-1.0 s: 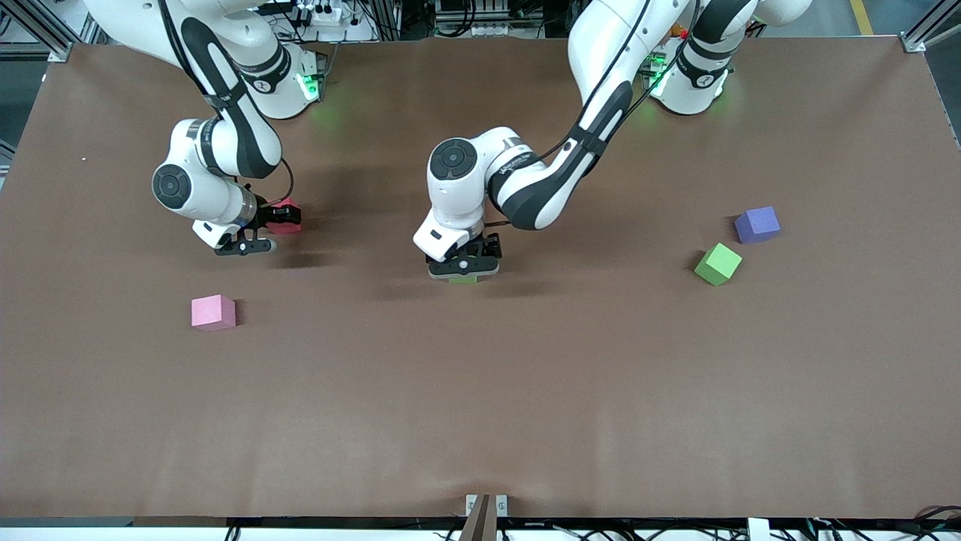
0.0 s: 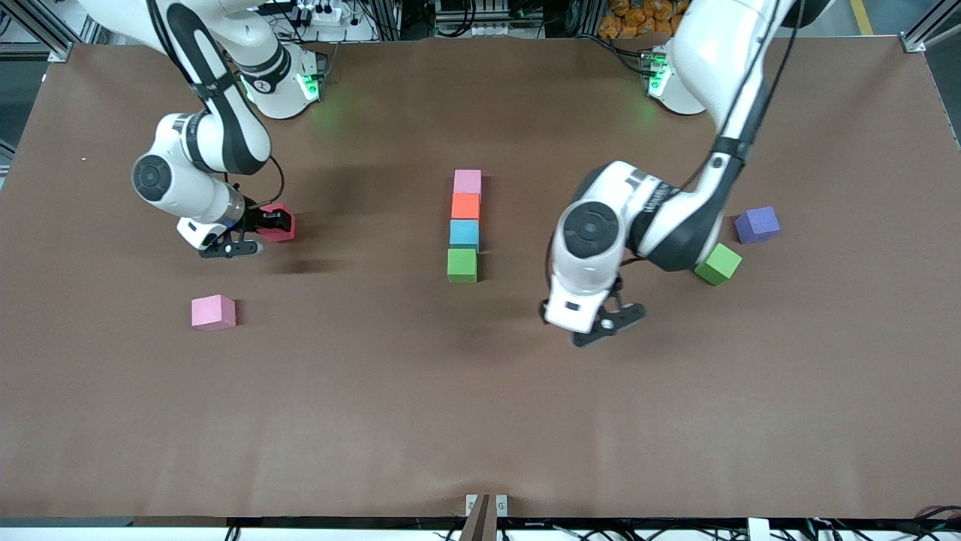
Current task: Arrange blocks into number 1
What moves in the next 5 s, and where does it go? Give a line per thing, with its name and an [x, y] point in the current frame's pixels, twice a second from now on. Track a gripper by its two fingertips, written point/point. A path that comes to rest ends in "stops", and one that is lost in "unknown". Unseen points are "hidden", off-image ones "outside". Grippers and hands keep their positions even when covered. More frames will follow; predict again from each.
red block: [278, 224] [298, 246] [336, 267] [390, 285] [429, 295] [450, 295] stops
robot's left gripper: [558, 318]/[599, 298] [594, 322]/[633, 298] [628, 335]/[665, 308] [667, 345]/[704, 318] [673, 346]/[710, 319] [672, 345]/[709, 318] stops
robot's right gripper: [264, 230]/[287, 228] [271, 252]/[297, 250] [319, 267]/[346, 268] [376, 286]/[403, 291] [419, 296]/[446, 303] [438, 291]/[465, 297] [436, 293]/[462, 299] [440, 294]/[467, 300] stops

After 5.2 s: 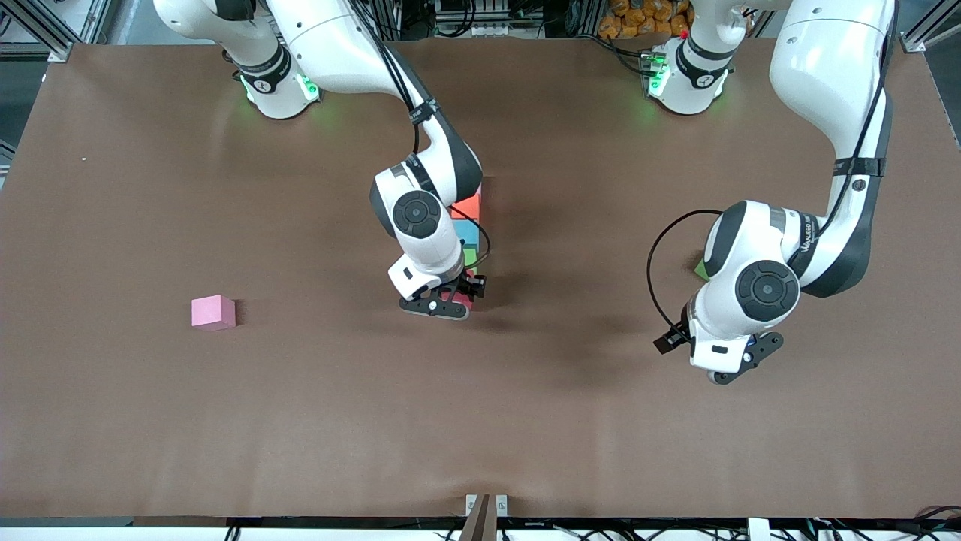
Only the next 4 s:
robot's left gripper: [666, 342]/[702, 316] [665, 341]/[702, 315] [667, 342]/[704, 316] [692, 338]/[731, 311] [703, 290]/[748, 266] [716, 256]/[767, 238] [749, 226]/[810, 219] [779, 166]/[847, 165] [790, 163]/[858, 161]
robot's right gripper: [444, 293]/[472, 297] [439, 291]/[479, 296] [418, 297]/[460, 300] [334, 276]/[383, 276] [267, 228]/[321, 231] [171, 213]/[231, 214] [68, 207]/[133, 207] [41, 199]/[107, 197] [47, 200]/[111, 198]

